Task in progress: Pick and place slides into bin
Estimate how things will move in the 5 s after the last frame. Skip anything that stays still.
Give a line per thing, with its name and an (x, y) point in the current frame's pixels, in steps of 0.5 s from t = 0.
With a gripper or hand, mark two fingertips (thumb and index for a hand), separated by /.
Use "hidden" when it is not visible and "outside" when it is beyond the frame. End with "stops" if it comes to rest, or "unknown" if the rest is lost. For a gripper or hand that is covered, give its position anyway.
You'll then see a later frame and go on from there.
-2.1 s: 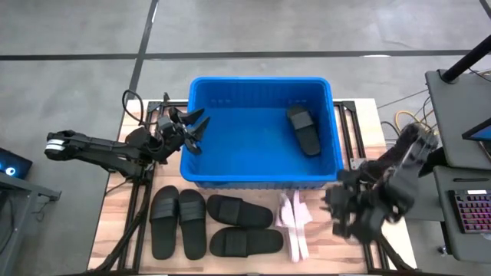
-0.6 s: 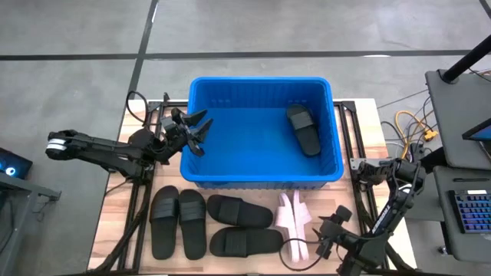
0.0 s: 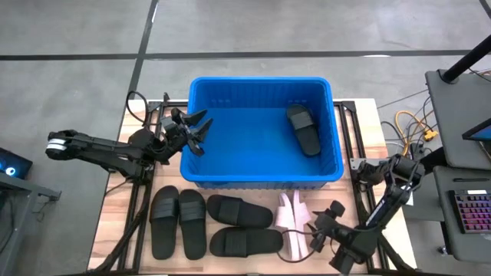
pink slide: (302, 223) (304, 224) (315, 225) (307, 190) (298, 154) (288, 141) (278, 134) (274, 130) stops
robot's right gripper: (306, 222)/(312, 213) (312, 219)/(312, 219) (320, 218)/(320, 218) (315, 208)/(315, 208) (306, 144)/(306, 144) (295, 110)/(295, 110) (282, 112)/(282, 112) (278, 118)/(278, 118) (283, 115)/(284, 114) (281, 122)/(286, 115) (256, 125)/(260, 117)

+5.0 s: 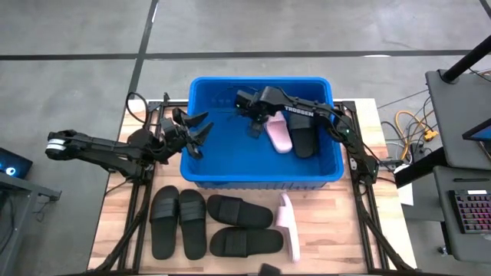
robot's right gripper: (256, 125)/(260, 117) (257, 123)/(257, 123) (261, 123)/(261, 123) (268, 121)/(268, 121) (270, 115)/(270, 114) (272, 129)/(273, 118) (295, 135)/(295, 123) (292, 136)/(290, 126) (294, 130)/(292, 123) (291, 120)/(291, 120) (291, 112)/(291, 112)

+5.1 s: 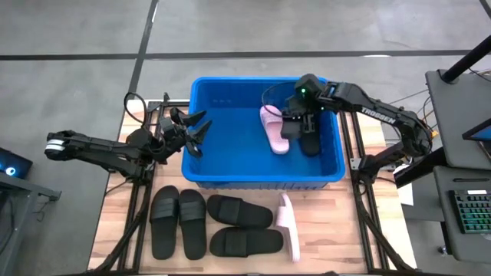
pink slide: (275, 129) (275, 129) (279, 131) (281, 132) (281, 132) (281, 132) (281, 132) (281, 132) (281, 130) (285, 128) (289, 129)
human hand: outside (362, 273)/(370, 268) (354, 270)/(370, 267) (354, 266)/(374, 266) (361, 268)/(382, 270) outside outside outside outside outside outside
robot's right gripper: (293, 109)/(293, 109) (299, 110)/(299, 110) (307, 114)/(307, 114) (312, 109)/(310, 104) (319, 109)/(316, 101) (292, 111)/(292, 104) (280, 127)/(280, 121) (277, 124)/(276, 118) (277, 120)/(277, 118) (281, 118)/(281, 118) (285, 118)/(285, 118)

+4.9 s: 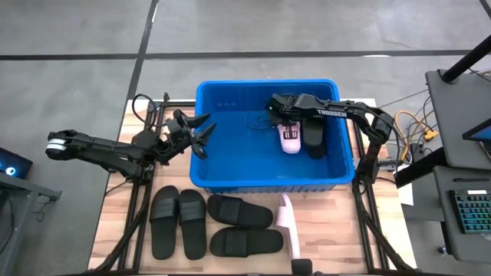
robot's left gripper: (210, 114)/(214, 122) (210, 114)/(214, 121) (210, 114)/(214, 121) (210, 114)/(214, 121) (206, 117)/(207, 126) (208, 134)/(207, 143) (210, 145)/(207, 154) (212, 145)/(209, 155) (214, 148)/(212, 157) stops
robot's right gripper: (285, 118)/(285, 118) (288, 121)/(288, 119) (287, 123)/(288, 113) (269, 117)/(271, 106) (258, 124)/(262, 110) (256, 173)/(257, 157) (256, 208)/(257, 192) (269, 235)/(268, 220) (278, 233)/(275, 221) (279, 229)/(276, 218) (282, 221)/(279, 212)

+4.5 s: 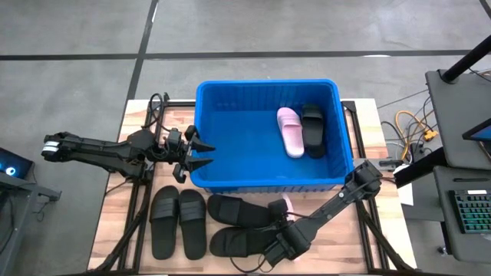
pink slide: (288, 225) (292, 226) (295, 226) (296, 220) (288, 183) (282, 149) (284, 123) (289, 123) stops
robot's left gripper: (215, 148)/(212, 157) (215, 148)/(212, 158) (215, 148)/(212, 157) (214, 148)/(212, 157) (215, 147)/(212, 156) (210, 131)/(209, 140) (208, 122)/(210, 129) (214, 123)/(216, 130) stops
robot's right gripper: (279, 229)/(276, 218) (282, 221)/(279, 212) (285, 215)/(285, 215) (287, 214)/(287, 214) (267, 182)/(267, 182) (276, 129)/(276, 129) (278, 104)/(278, 104) (282, 111)/(282, 111) (286, 110)/(286, 110) (287, 113)/(287, 112) (293, 113)/(294, 107)

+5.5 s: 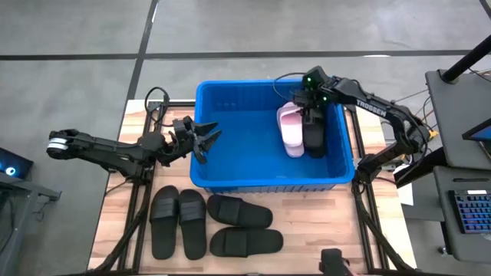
black slide: (164, 222) (164, 222) (164, 222) (164, 222) (164, 222) (164, 222) (164, 222) (164, 222) (164, 224) (157, 240) (179, 215)
robot's left gripper: (217, 123)/(220, 129) (218, 124)/(220, 131) (222, 139)/(220, 144) (228, 154)/(223, 160) (255, 165)/(257, 174) (202, 204)/(207, 213) (161, 211)/(165, 221) (163, 209)/(166, 218) (162, 204)/(165, 212) (161, 223)/(162, 224) (183, 198)/(183, 198)
robot's right gripper: (296, 110)/(296, 101) (297, 100)/(300, 91) (298, 103)/(302, 94) (308, 108)/(314, 98) (313, 118)/(317, 107) (310, 121)/(315, 111) (308, 122)/(315, 114) (308, 127)/(315, 119) stops

